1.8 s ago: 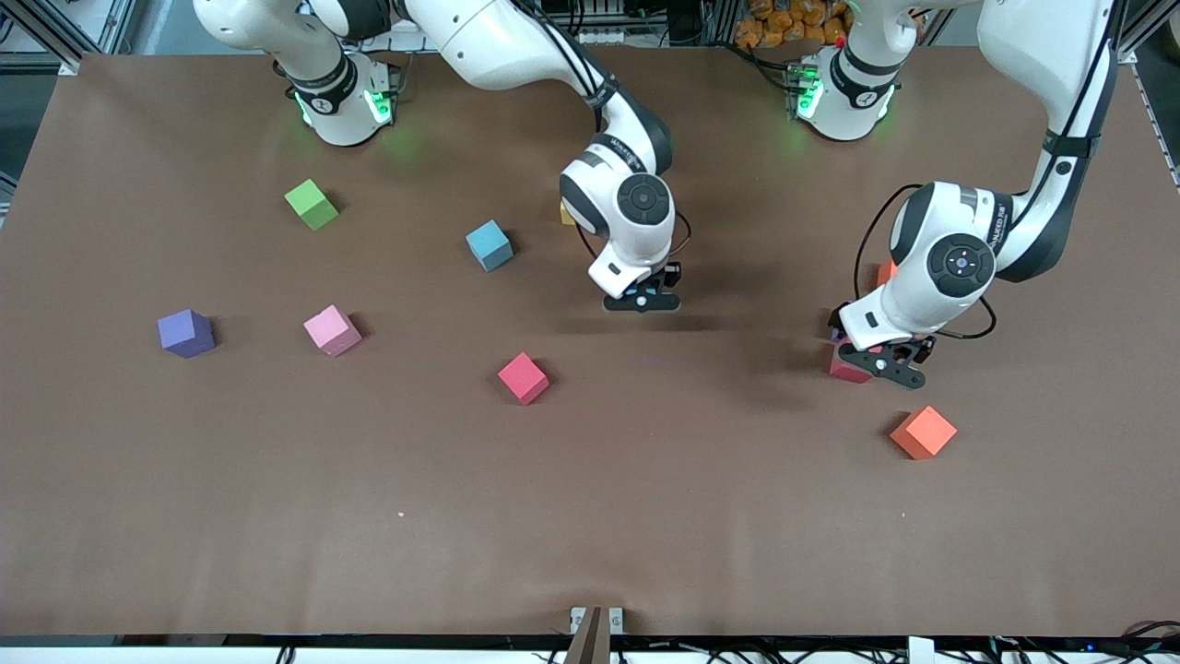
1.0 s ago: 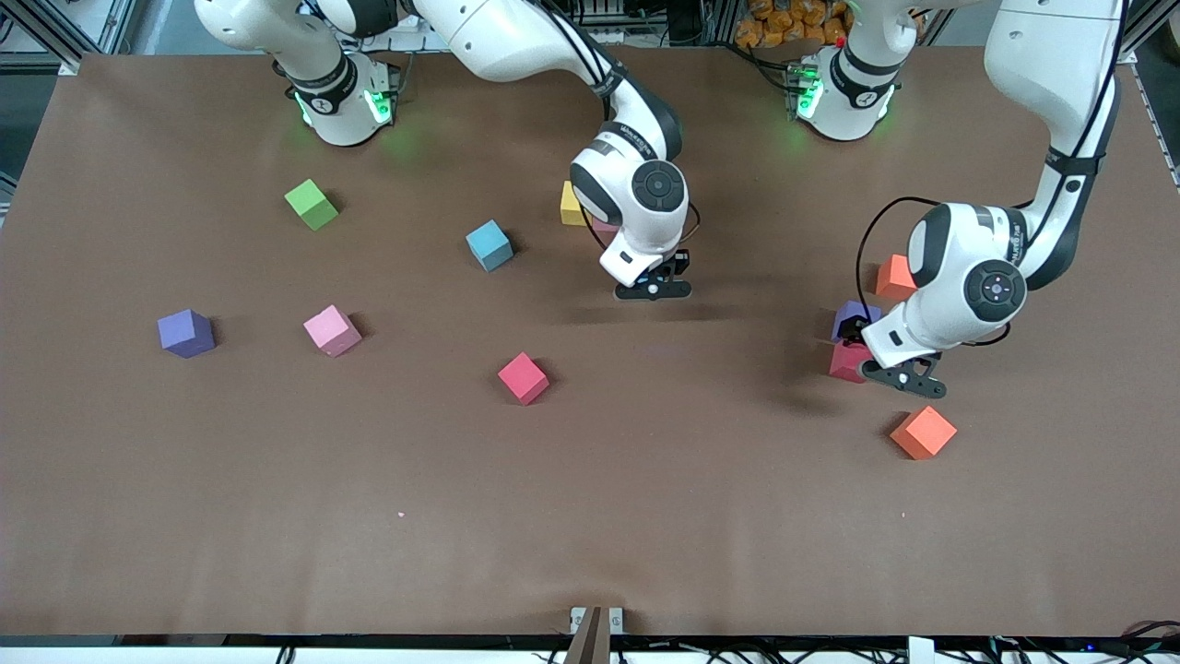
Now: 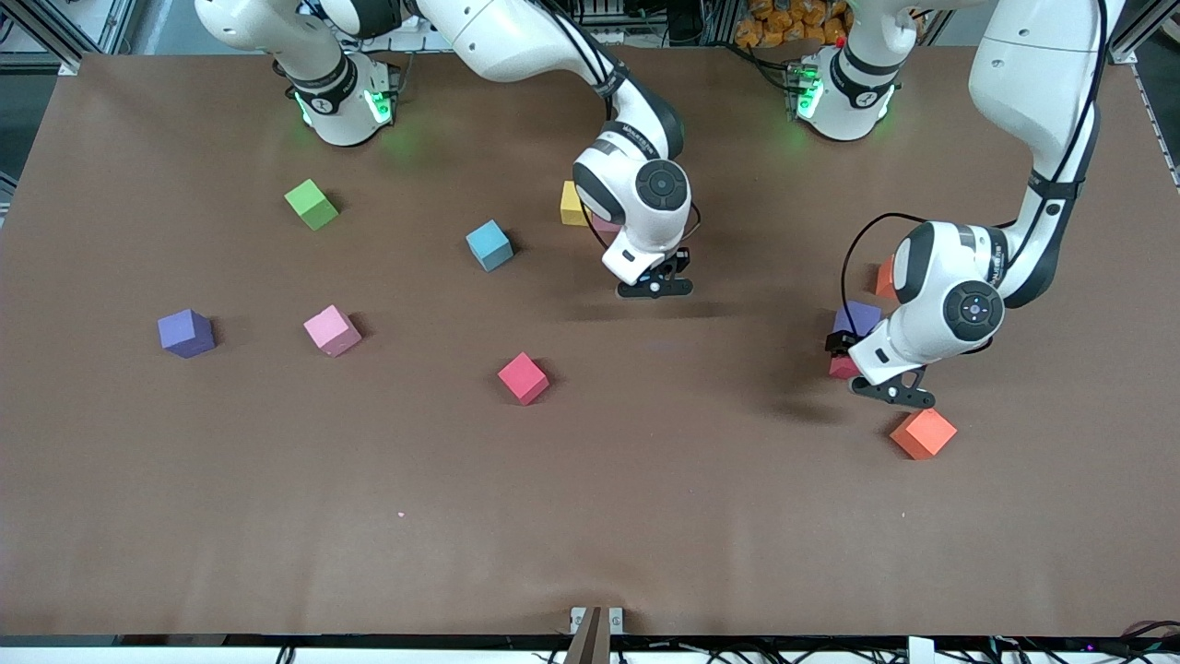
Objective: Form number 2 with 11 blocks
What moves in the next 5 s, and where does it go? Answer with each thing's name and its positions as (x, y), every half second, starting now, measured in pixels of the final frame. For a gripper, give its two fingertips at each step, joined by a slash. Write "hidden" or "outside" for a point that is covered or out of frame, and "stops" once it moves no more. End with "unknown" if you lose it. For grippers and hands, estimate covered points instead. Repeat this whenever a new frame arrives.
red block: (850, 360) (848, 359) (800, 348) (751, 337) (698, 317) (639, 286) (591, 269) (587, 271) (597, 277) (607, 278) (608, 277)
red block: (524, 378) (524, 378) (524, 378) (524, 378) (524, 378) (524, 378) (524, 378) (521, 381) (483, 371) (462, 354) (470, 341)
robot's left gripper: (836, 354)/(885, 365) (842, 361)/(872, 368) (807, 366)/(837, 370) (754, 347)/(783, 345) (688, 317)/(714, 305) (637, 294)/(653, 271) (592, 279)/(595, 251) (588, 282)/(584, 256) (597, 287)/(591, 262) (610, 289)/(608, 266) (609, 288)/(607, 264)
robot's right gripper: (632, 277)/(660, 276) (626, 277)/(665, 275) (611, 288)/(661, 288) (529, 331)/(581, 323) (489, 378)/(536, 355) (498, 381)/(541, 354) (499, 387)/(541, 360) (504, 391)/(530, 373) (462, 387)/(487, 364) (450, 368)/(471, 343) (457, 363)/(477, 336)

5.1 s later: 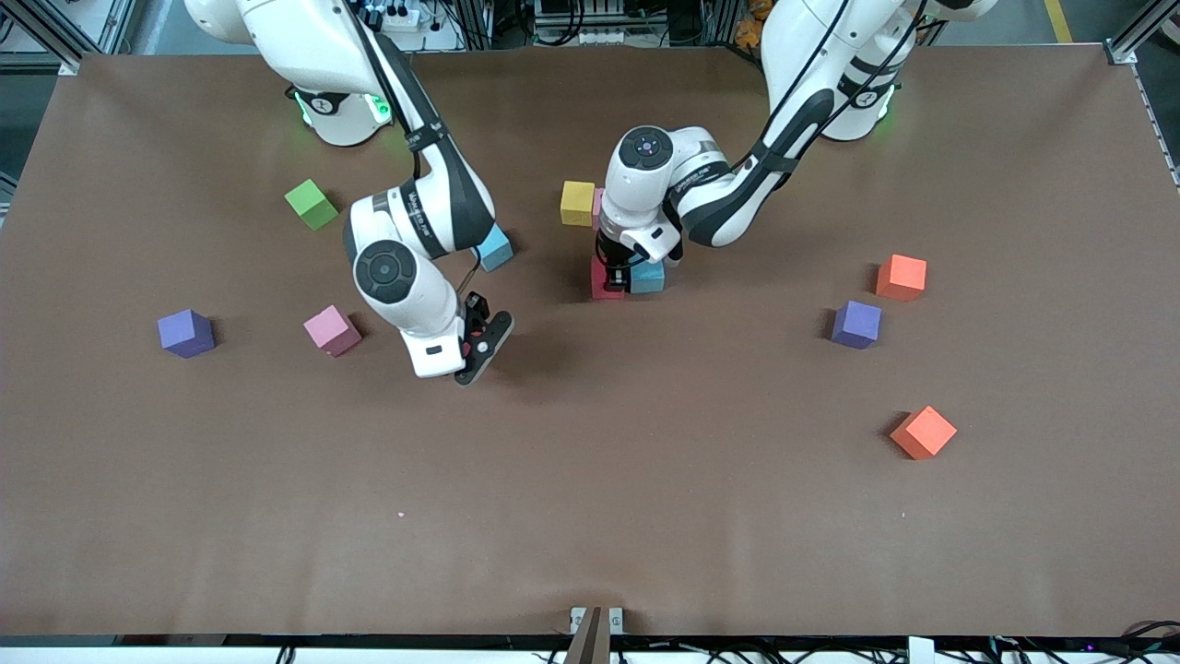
red block: (472, 339) hidden hidden hidden hidden hidden hidden (542, 295) (544, 283) (555, 271) (566, 264)
robot's left gripper: (609, 287)/(607, 264) (606, 280)/(605, 256) (608, 275)/(608, 251) (610, 275)/(610, 251) (611, 275)/(610, 251) (618, 279)/(617, 242) (605, 262)/(607, 221) (606, 249)/(611, 209) (629, 273)/(645, 233) (643, 269)/(682, 231) (731, 296)/(788, 277)
robot's right gripper: (460, 361)/(479, 335) (472, 354)/(489, 326) (497, 337)/(512, 309) (496, 338)/(510, 310) (478, 350)/(493, 321) (479, 349)/(493, 321) (486, 345)/(499, 316) (526, 315)/(533, 285) (533, 295)/(537, 266) (547, 285)/(549, 257) (558, 277)/(561, 250)

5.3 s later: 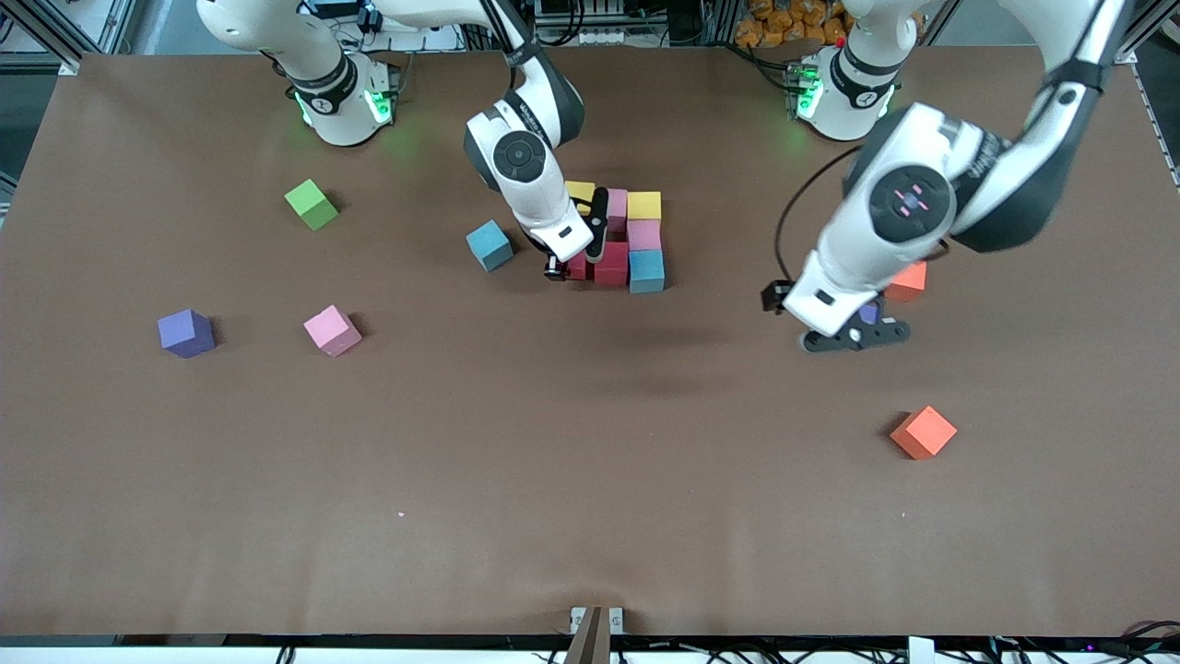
purple block: (855, 325) (855, 325) (855, 325) (855, 325) (855, 325) (855, 325) (854, 327) (849, 336) (845, 345) (822, 356) hidden
robot's left gripper: (779, 309)/(838, 301) (830, 315)/(886, 321) (835, 315)/(890, 321) (853, 315)/(905, 326) (842, 306)/(891, 320) (846, 309)/(894, 320) (844, 317)/(892, 326) (843, 320)/(885, 328) (849, 327)/(877, 333) (766, 346)/(795, 353) (653, 331)/(682, 337)
robot's right gripper: (565, 274)/(569, 247) (566, 276)/(571, 250) (569, 277)/(574, 250) (572, 278)/(576, 252) (572, 282)/(578, 248) (563, 287)/(573, 244) (471, 326)/(495, 282) (321, 350)/(362, 318) (284, 332)/(325, 304) (293, 335)/(334, 307) (306, 339)/(347, 312)

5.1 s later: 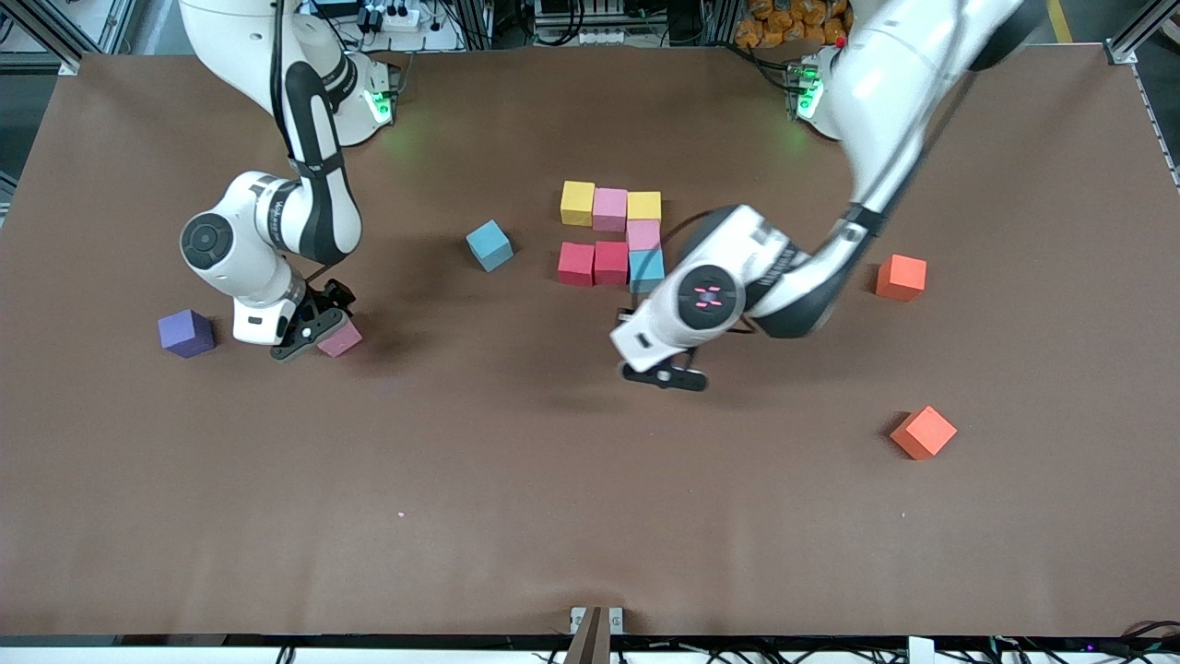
pink block: (336, 332) (335, 333) (334, 336) (341, 339) (347, 342) (352, 345) (352, 345) (352, 345) (352, 345) (357, 346) (368, 348)
robot's left gripper: (639, 329)/(668, 334) (584, 315)/(612, 319) (558, 313)/(586, 314) (559, 314)/(586, 314) (561, 306)/(588, 305) (561, 303)/(588, 303) (560, 302)/(587, 301) (558, 298)/(584, 298) (558, 298)/(585, 298) (560, 298)/(587, 298) (559, 308)/(606, 306)
robot's right gripper: (306, 341)/(347, 314) (305, 344)/(346, 318) (313, 343)/(344, 323) (324, 350)/(352, 333) (333, 350)/(361, 334) (333, 349)/(361, 334) (333, 349)/(361, 334) (334, 349)/(362, 334) (334, 349)/(362, 334) (336, 349)/(364, 334) (348, 349)/(377, 335)

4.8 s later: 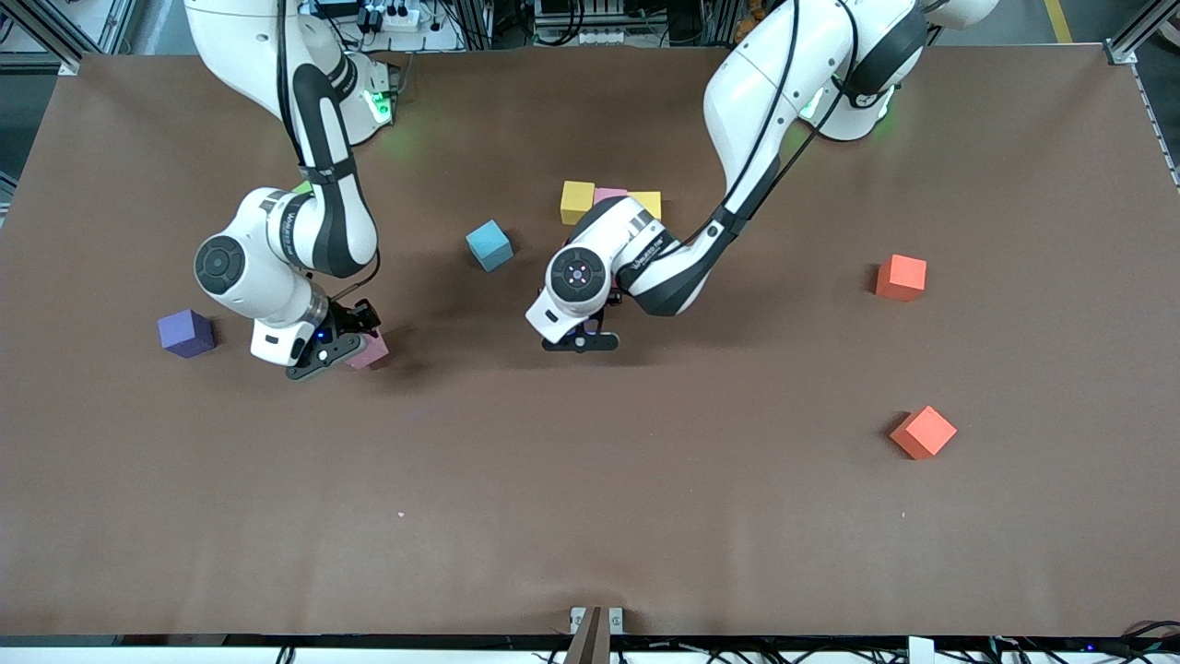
pink block: (365, 347) (373, 351) (420, 354) (471, 356) (533, 358) (564, 353) (573, 344) (577, 338) (577, 335) stops
robot's left gripper: (561, 302)/(597, 301) (554, 311)/(603, 309) (581, 322)/(637, 316) (706, 353)/(763, 347) (843, 387)/(900, 389) (913, 400)/(966, 429) (941, 417)/(988, 454) (926, 416)/(971, 451) (915, 416)/(958, 449) (908, 418)/(952, 449) (912, 425)/(939, 444)
robot's right gripper: (346, 349)/(374, 334) (352, 353)/(381, 339) (397, 352)/(427, 342) (450, 355)/(481, 350) (516, 354)/(548, 352) (549, 350)/(580, 350) (555, 345)/(586, 344) (562, 339)/(593, 338) (558, 332)/(589, 332) stops

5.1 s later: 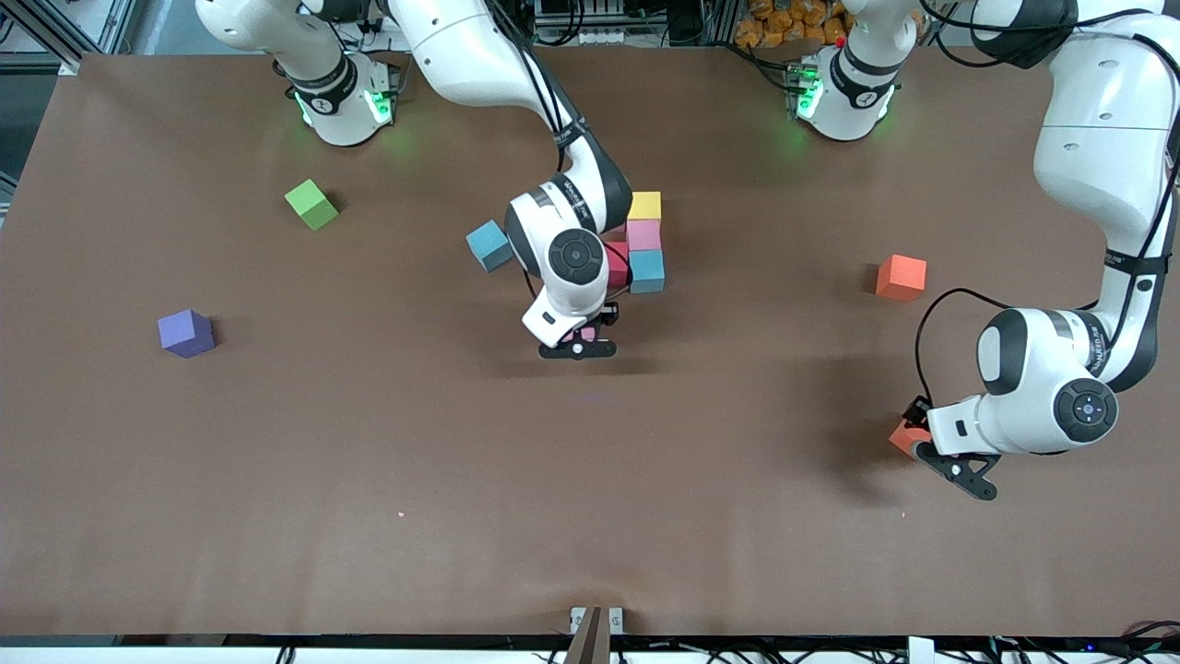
orange block: (916, 433) (898, 435) (853, 432) (783, 416) (702, 395) (680, 374) (657, 355) (637, 344) (630, 341) (622, 337) (617, 333)
robot's left gripper: (911, 426)/(939, 444) (894, 428)/(921, 442) (849, 425)/(875, 443) (782, 410)/(804, 434) (706, 377)/(719, 404) (676, 353)/(684, 380) (653, 337)/(656, 364) (636, 330)/(637, 356) (619, 323)/(618, 348) stops
robot's right gripper: (560, 327)/(593, 326) (548, 333)/(597, 332) (491, 313)/(543, 312) (453, 283)/(503, 283) (435, 288)/(484, 292) (416, 290)/(465, 297) (428, 273)/(472, 291) (440, 247)/(481, 270) (458, 238)/(496, 261) (467, 227)/(504, 250) (478, 223)/(514, 246)

